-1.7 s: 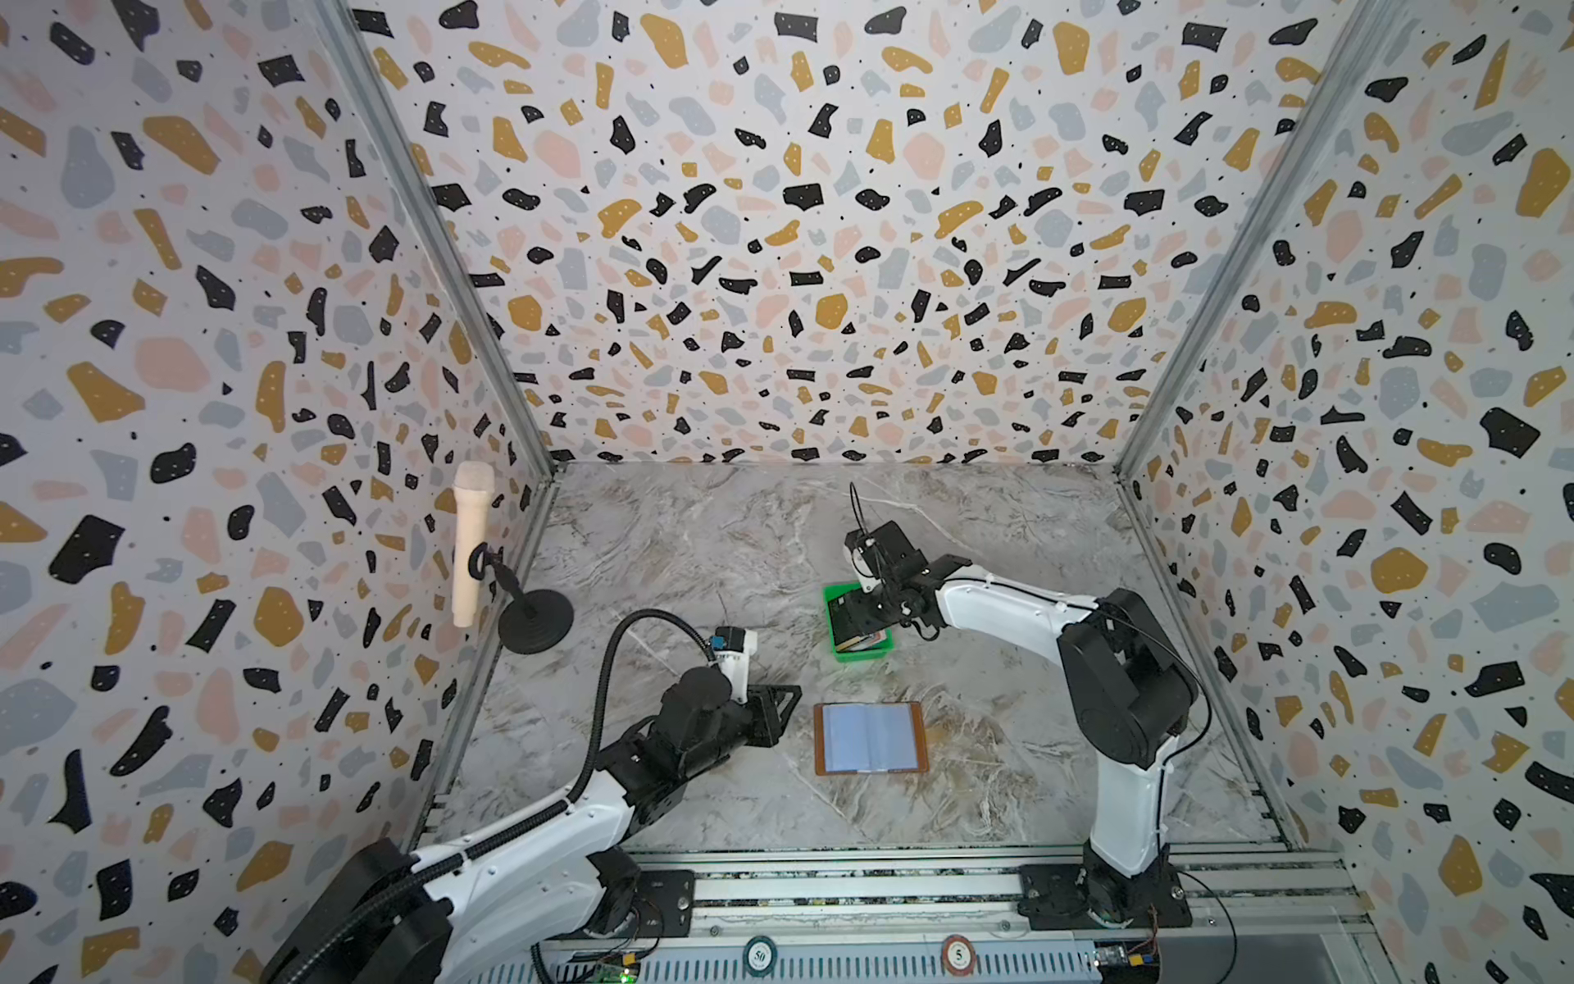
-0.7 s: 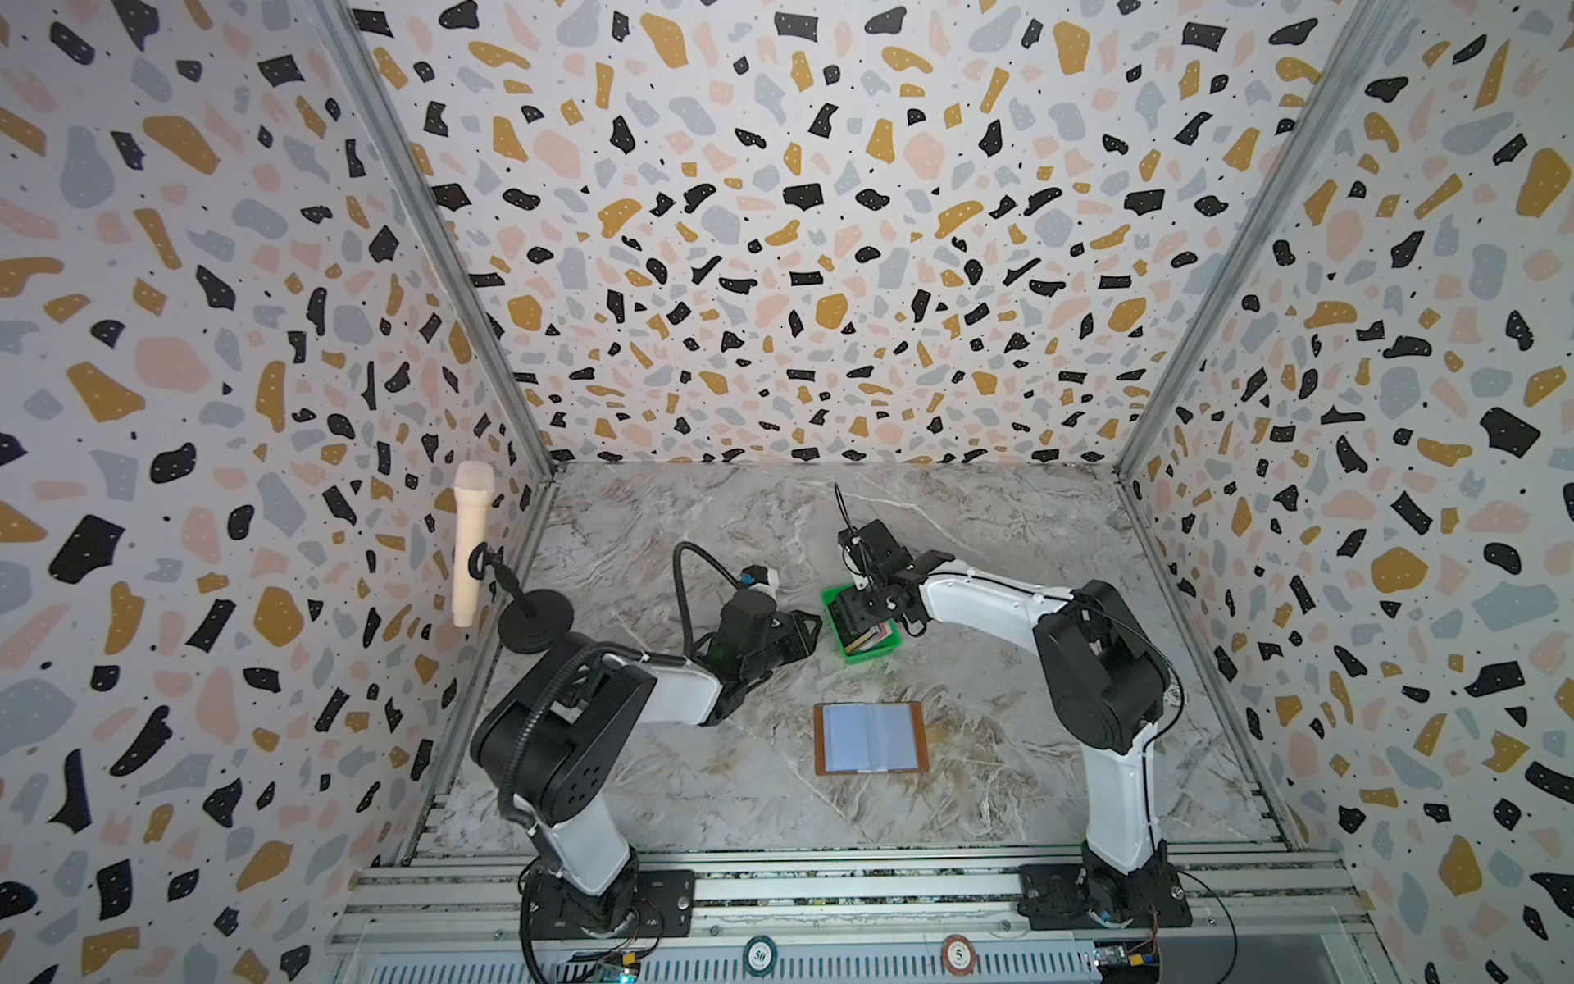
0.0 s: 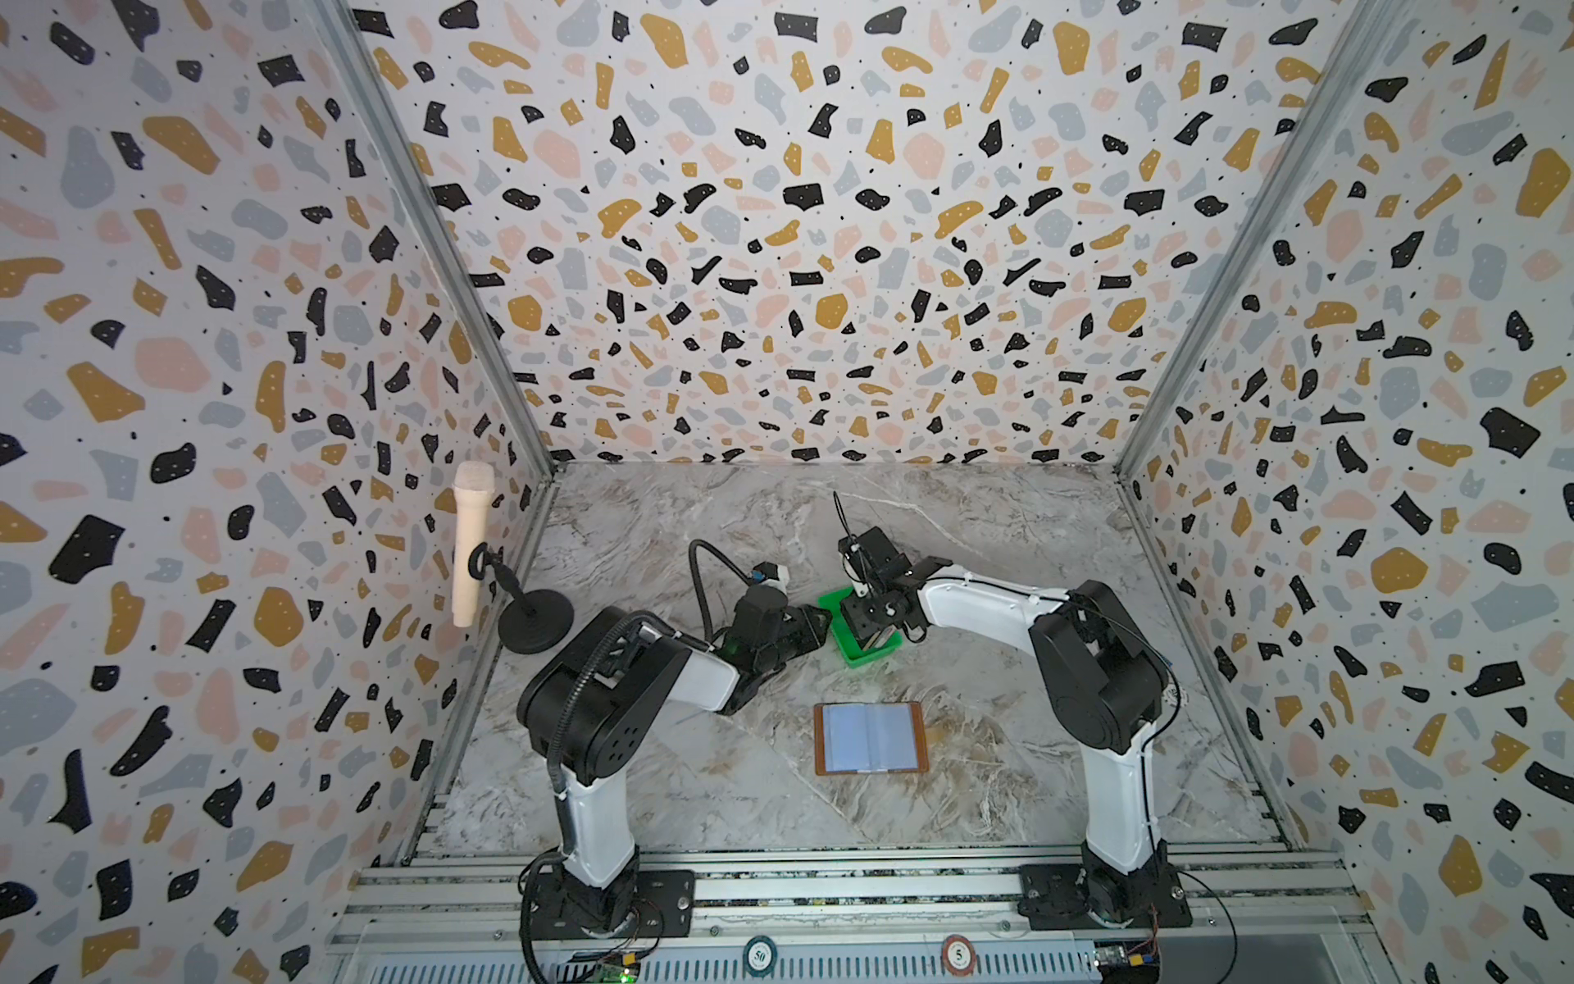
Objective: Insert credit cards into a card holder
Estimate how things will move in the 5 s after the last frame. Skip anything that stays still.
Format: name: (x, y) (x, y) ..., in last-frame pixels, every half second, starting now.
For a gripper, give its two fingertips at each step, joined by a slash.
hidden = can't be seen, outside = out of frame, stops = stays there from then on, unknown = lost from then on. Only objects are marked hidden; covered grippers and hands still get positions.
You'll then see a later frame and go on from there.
black credit card: (863, 622) (867, 628) (870, 633) (874, 636) (876, 635) (876, 629) (870, 604) (880, 593) (892, 596) (874, 610) (869, 630)
robot's left gripper: (820, 620)/(832, 616) (835, 608)/(835, 607) (834, 613)/(835, 612) (831, 616)/(832, 616) (830, 615)/(831, 615) (831, 615)/(832, 615) (835, 617)/(836, 617) (840, 603)/(849, 597) (835, 585)/(843, 582) (839, 591)/(842, 592) (842, 601)/(842, 601)
robot's right gripper: (852, 617)/(879, 603) (854, 619)/(886, 603) (858, 622)/(892, 604) (862, 619)/(897, 600) (864, 607)/(895, 590) (868, 602)/(878, 597) (864, 593)/(865, 592) (892, 546)/(892, 546) (888, 576)/(888, 576) (860, 575)/(860, 575) (855, 593)/(855, 593)

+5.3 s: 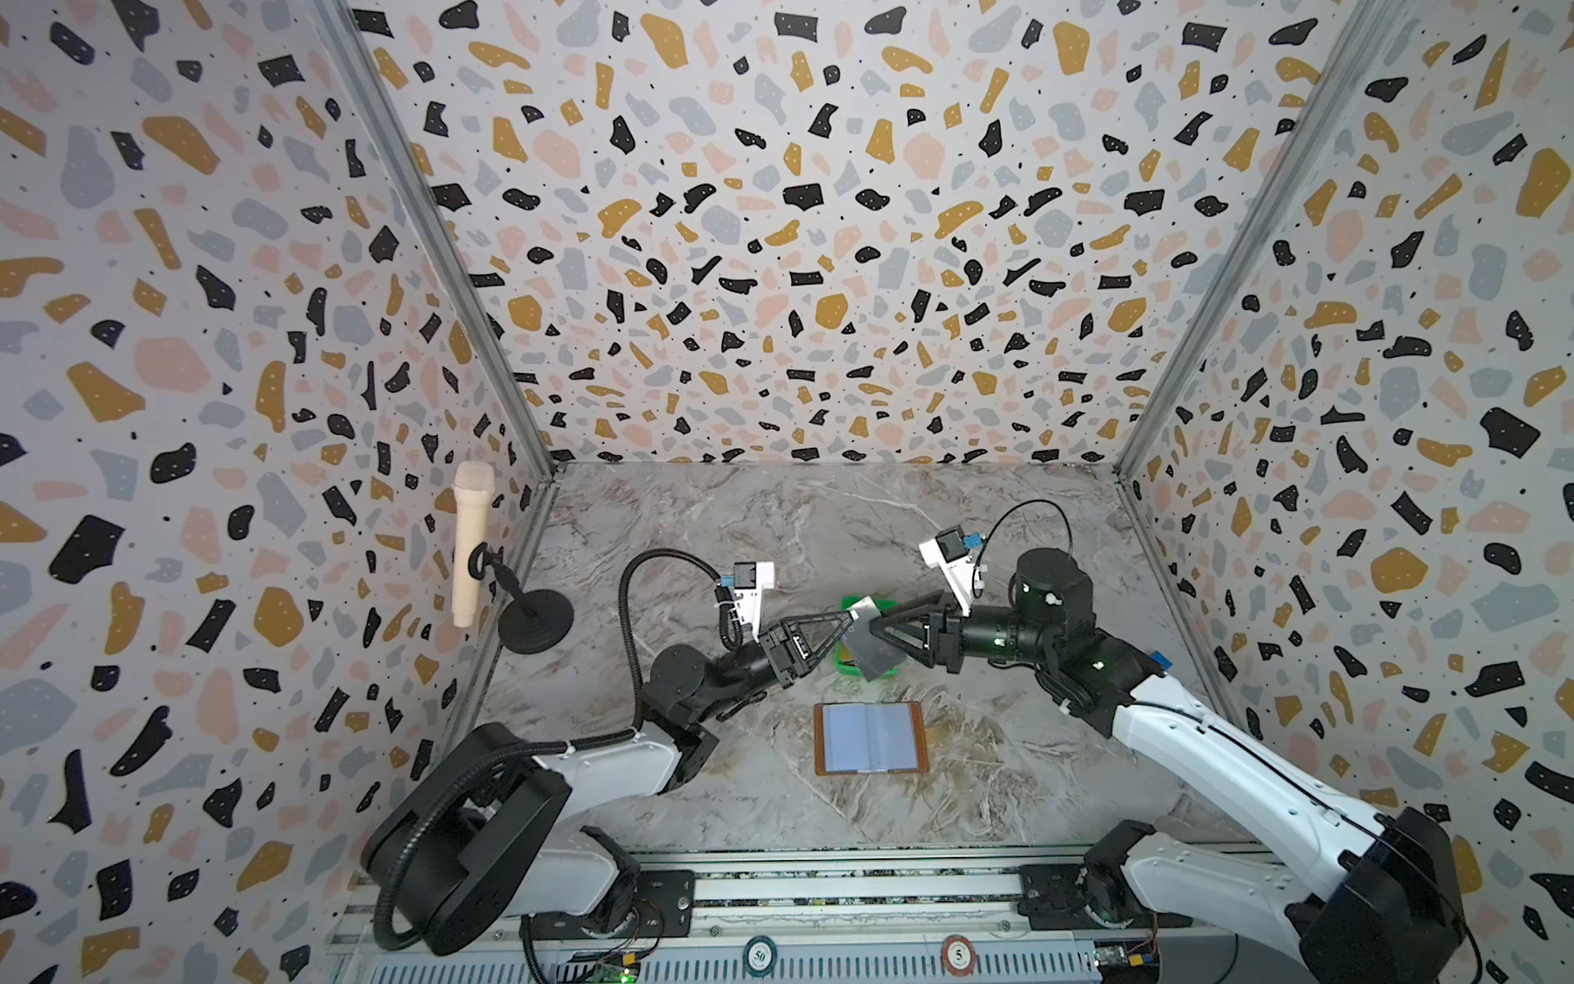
black credit card: (871, 645) (871, 673) (873, 699) (885, 713) (888, 711) (887, 714) (883, 718) (881, 721) (885, 723) (888, 730) (890, 739)
robot's left gripper: (849, 616)/(849, 616) (862, 647)/(862, 647) (851, 657)/(857, 660) (820, 716)/(820, 716) (814, 736)/(815, 736) (816, 738)/(817, 738) (819, 738)/(819, 738) (821, 742)/(822, 742) (828, 750)/(828, 750) stops
robot's right gripper: (873, 627)/(881, 617) (885, 665)/(889, 658) (876, 691)/(876, 690) (894, 709)/(894, 709) (894, 706)/(895, 706) (893, 711)/(893, 711) (887, 713)/(887, 713) (887, 717)/(888, 717) (894, 721)/(894, 721) (899, 727)/(899, 727) (899, 733)/(899, 733)

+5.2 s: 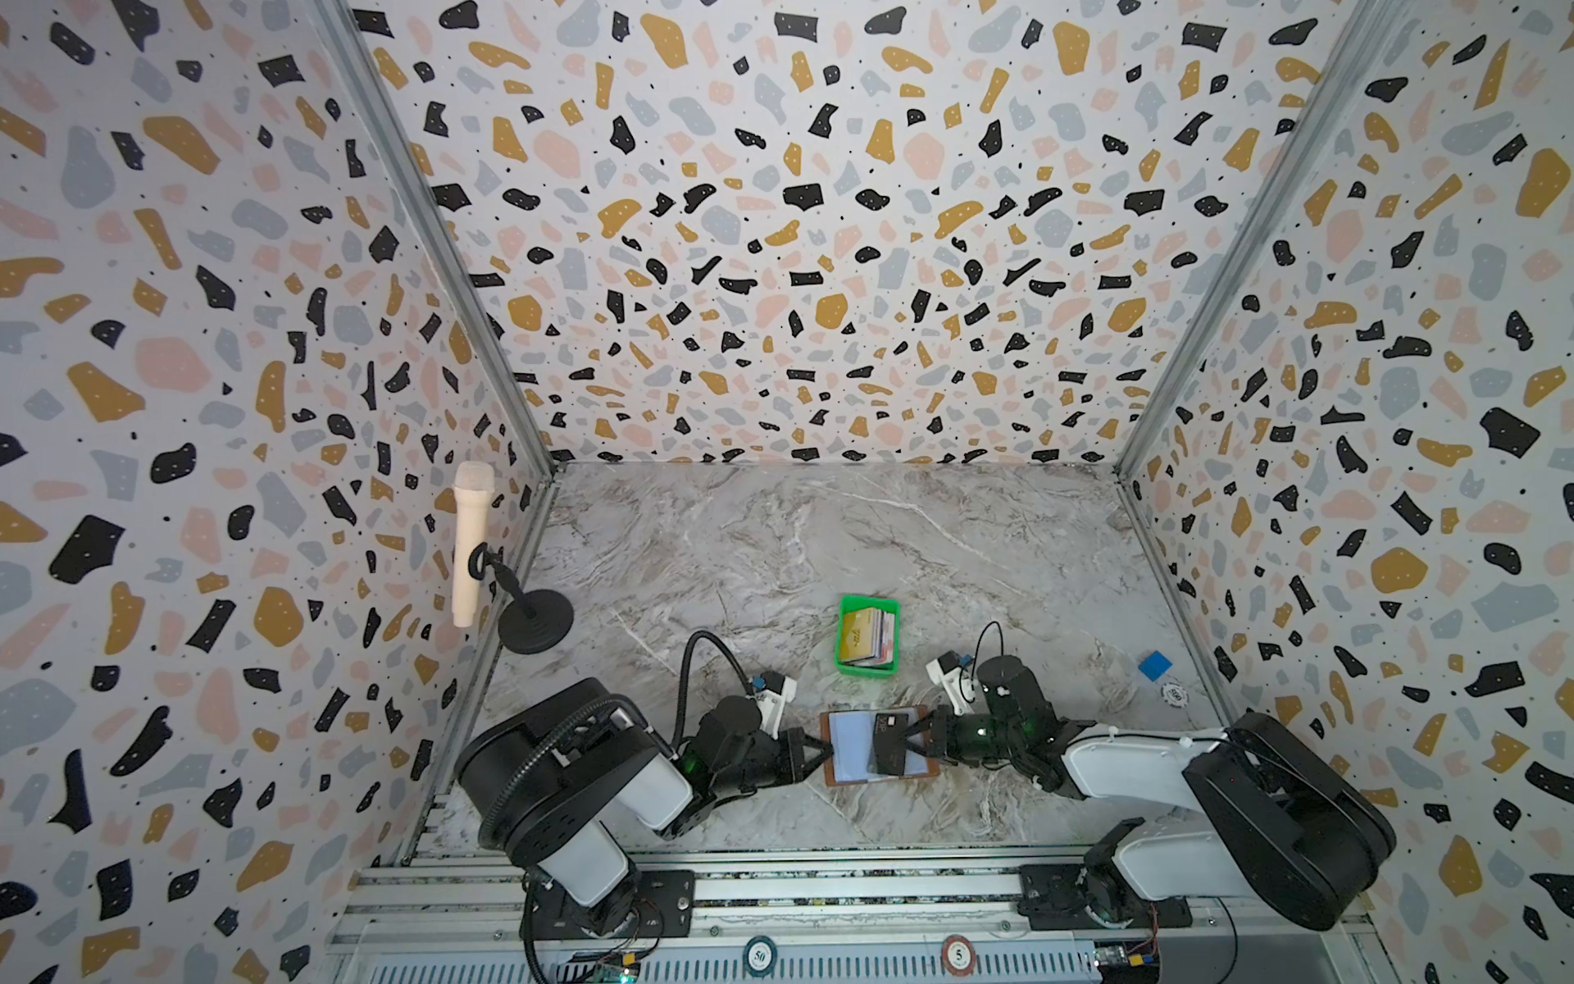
robot's right gripper: (897, 740)/(897, 740) (892, 742)/(892, 742) (885, 740)/(885, 740) (869, 737)/(879, 739) (878, 731)/(903, 731) (897, 716)/(923, 712) (915, 720)/(918, 719) (895, 730)/(897, 730) (905, 697)/(931, 690) (934, 711)/(964, 706) (948, 722)/(950, 721)

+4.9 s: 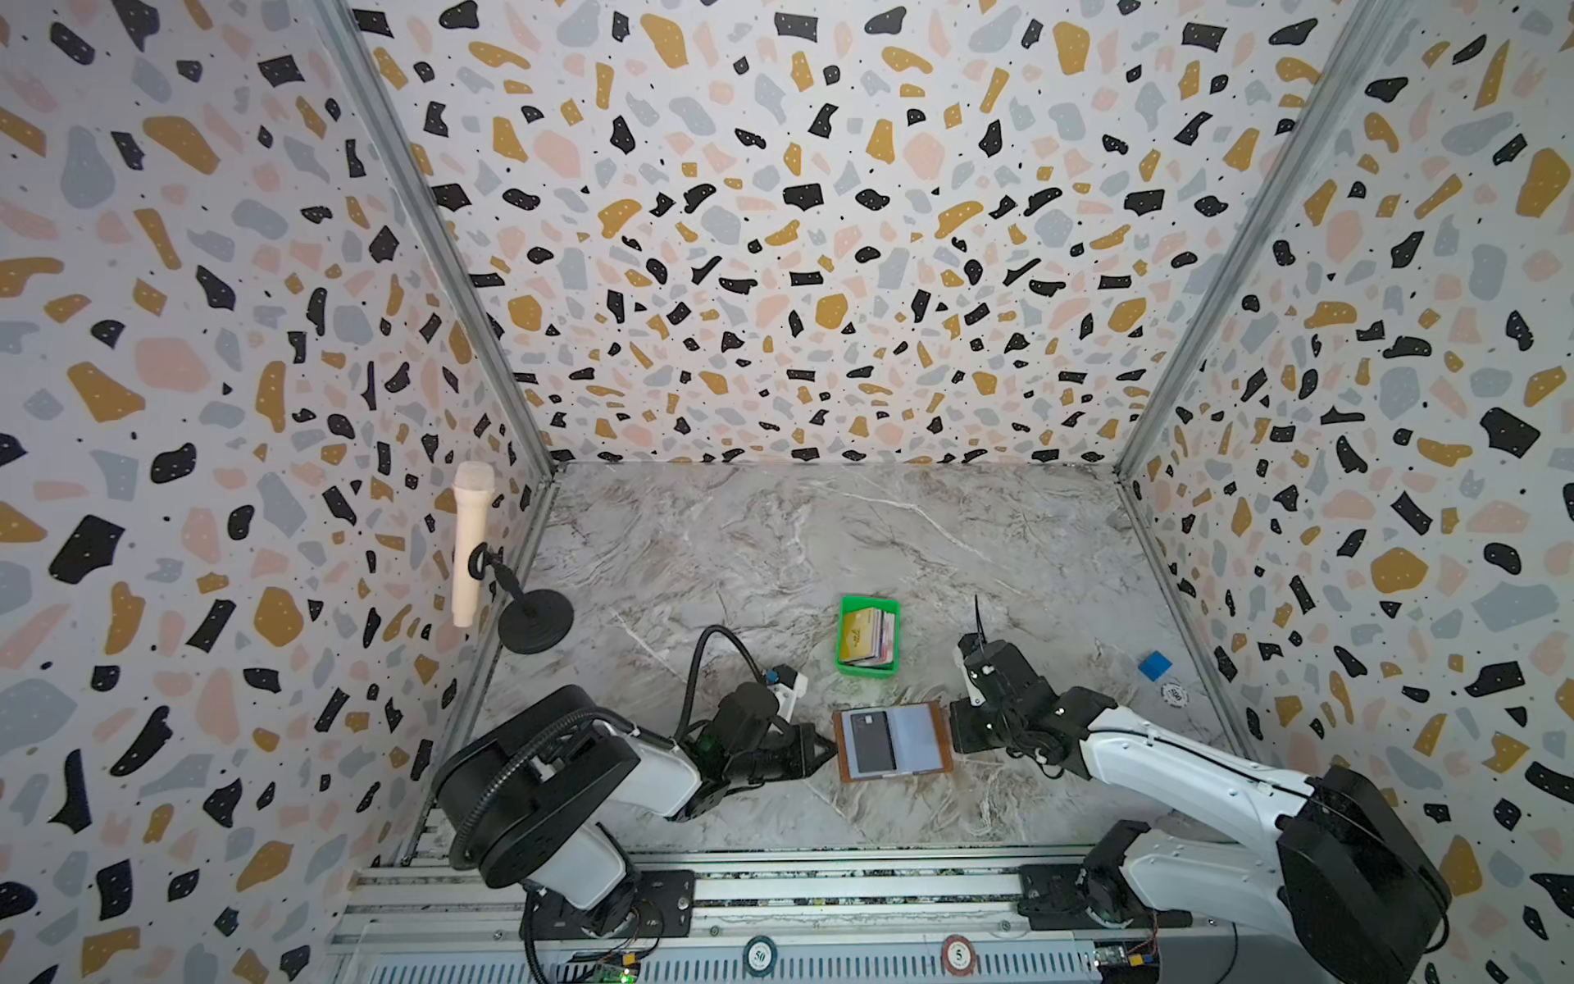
brown leather card holder: (895, 740) (887, 735) (880, 732) (879, 737) (882, 743) (880, 744) (877, 744) (875, 736) (877, 723) stops
robot's left gripper: (835, 750)/(835, 750) (845, 749)/(846, 749) (831, 740)/(832, 740) (861, 731)/(861, 731) (861, 734)/(861, 734) (861, 734)/(861, 734) (852, 721)/(856, 721) (819, 711)/(826, 711) (808, 721)/(817, 721) (807, 734)/(815, 734) (804, 739)/(813, 739)
robot's right gripper: (953, 722)/(954, 722) (890, 724)/(892, 724) (859, 756)/(860, 756) (851, 767)/(853, 766) (882, 706)/(902, 699) (899, 740)/(918, 740) (893, 741)/(917, 736) (851, 775)/(888, 742) (877, 751)/(910, 727) (890, 729)/(936, 703) (859, 726)/(908, 691)

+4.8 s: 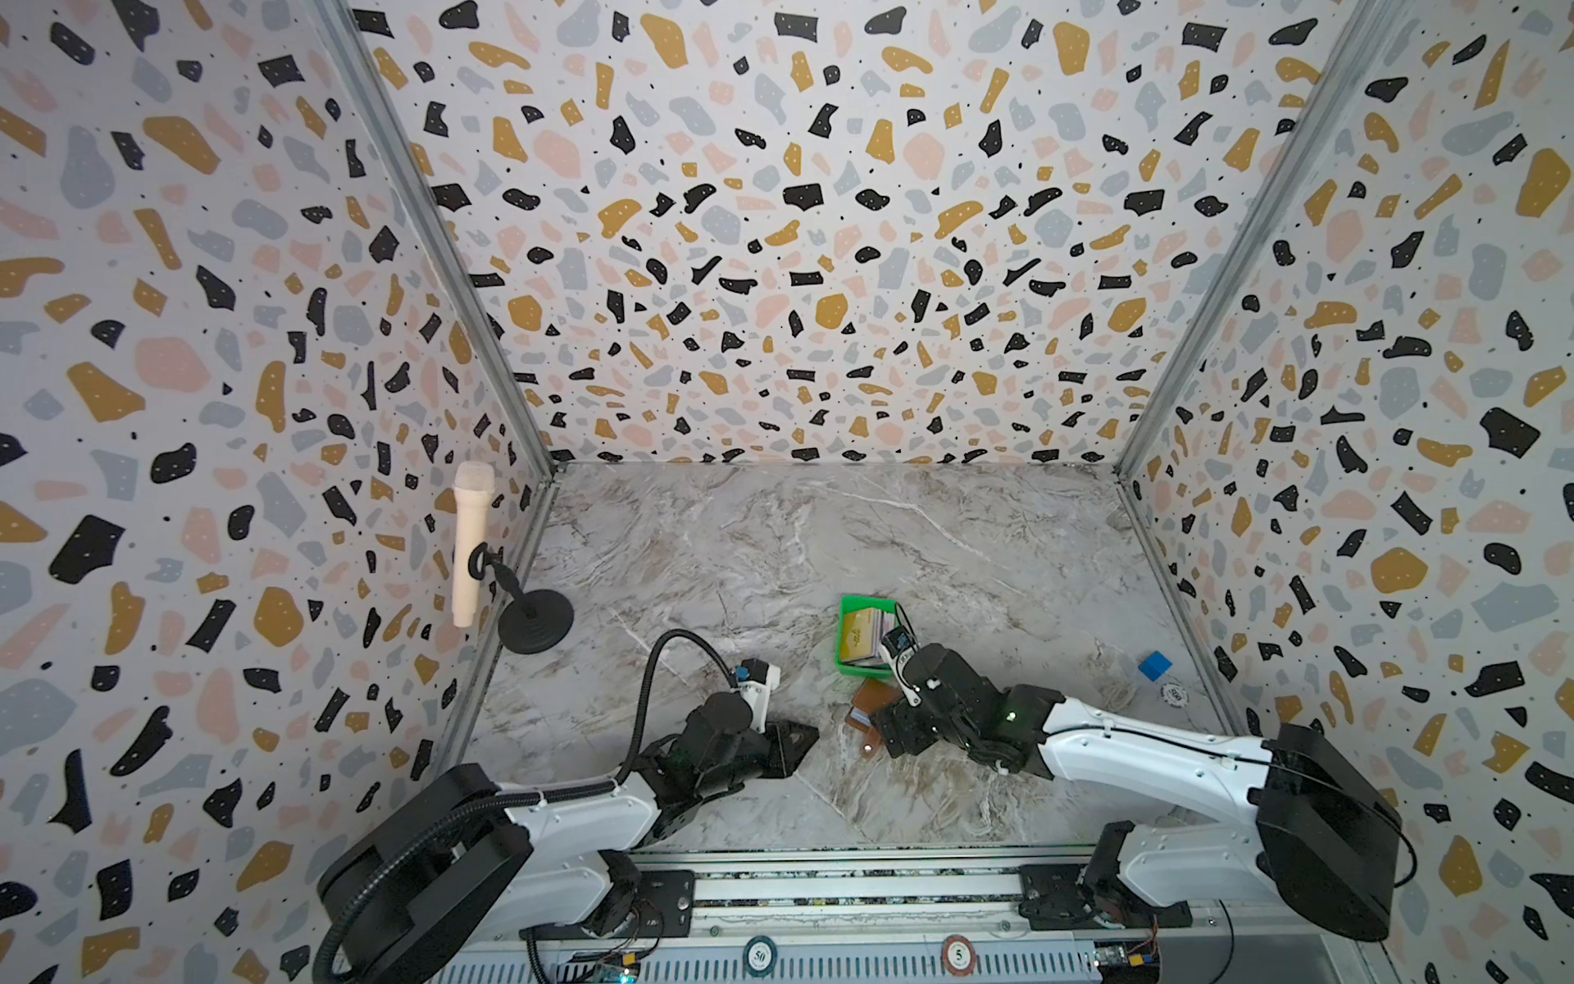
brown leather card holder: (878, 713) (878, 718) (869, 729) (860, 741) (856, 741) (850, 738) (850, 752) (832, 769) (833, 766) (826, 772) (836, 763)
robot's left gripper: (808, 733)/(817, 733) (804, 738)/(813, 738) (803, 739)/(812, 739) (805, 749)/(814, 748) (814, 752)/(819, 751) (824, 739)/(829, 737) (833, 725)/(840, 723) (846, 740)/(850, 739) (823, 709)/(827, 708) (809, 744)/(812, 744) (814, 748)/(819, 748)
robot's right gripper: (872, 717)/(918, 688) (870, 731)/(905, 704) (884, 713)/(886, 712) (868, 727)/(871, 726) (867, 731)/(869, 730) (850, 737)/(851, 736) (848, 751)/(850, 751) (868, 748)/(892, 742) (868, 778)/(893, 760) (838, 806)/(870, 771) (866, 767)/(897, 745)

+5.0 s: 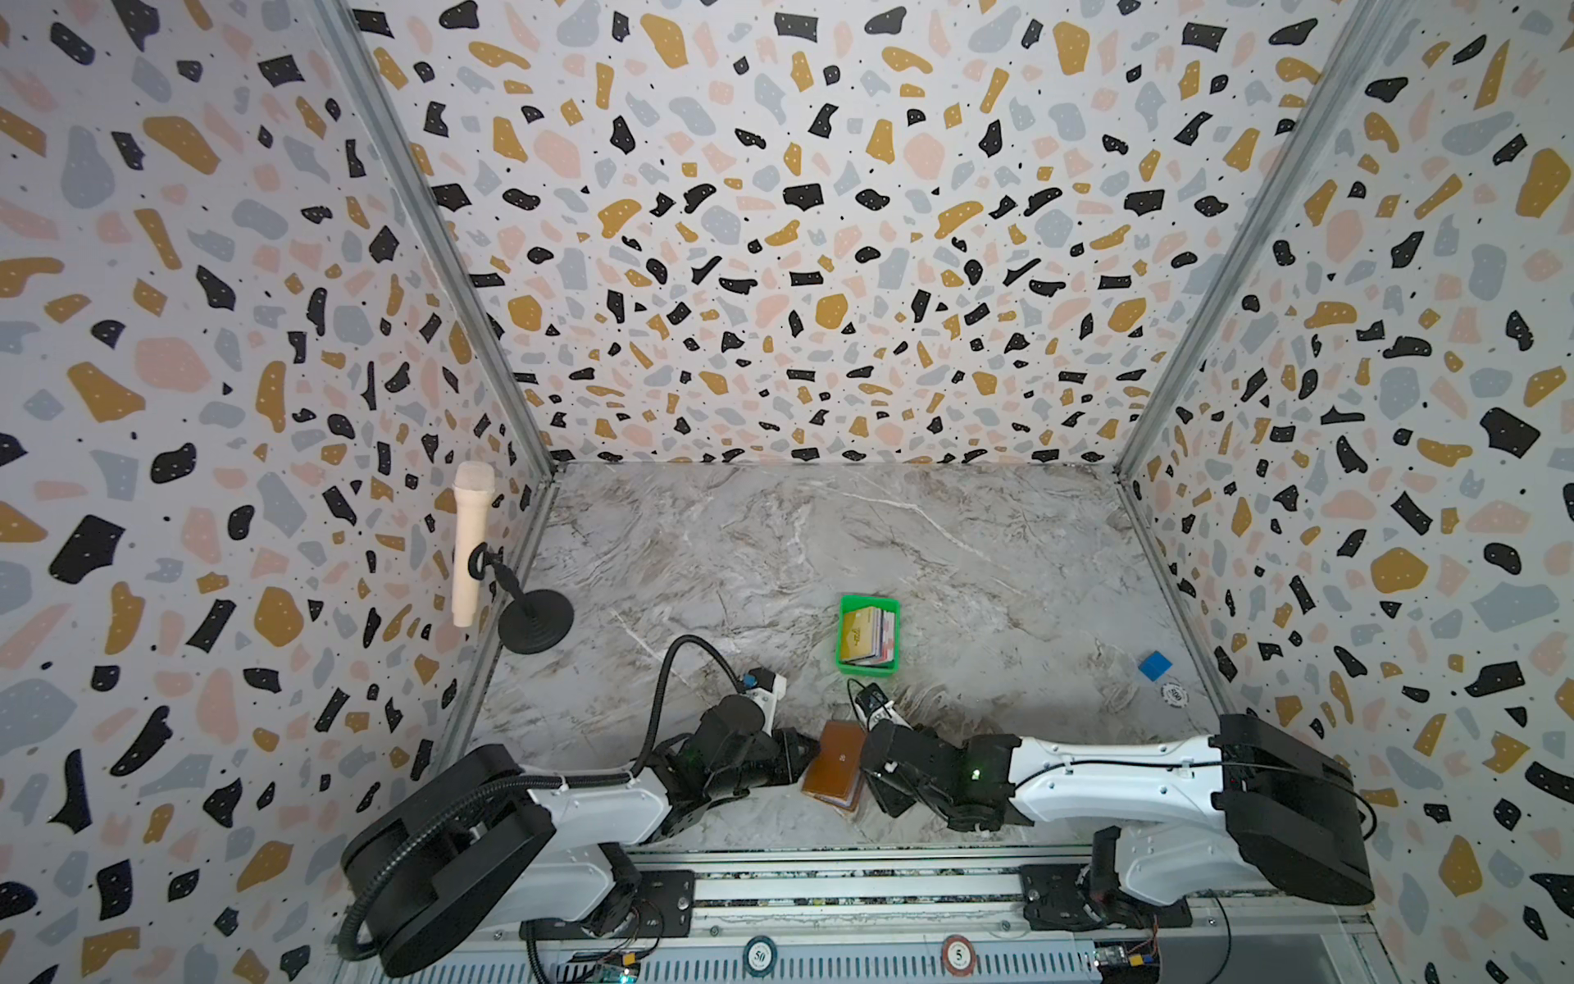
robot's left gripper: (814, 748)/(819, 748) (835, 767)/(838, 767) (842, 767)/(842, 767) stops
robot's right gripper: (866, 767)/(897, 745) (886, 758)/(911, 746) (883, 750)/(900, 743) (885, 753)/(894, 750) (888, 756)/(896, 753) (890, 756)/(893, 755) (893, 756)/(894, 755) (893, 752)/(904, 749) (895, 743)/(905, 741) (897, 746)/(897, 746) (877, 748)/(878, 748)

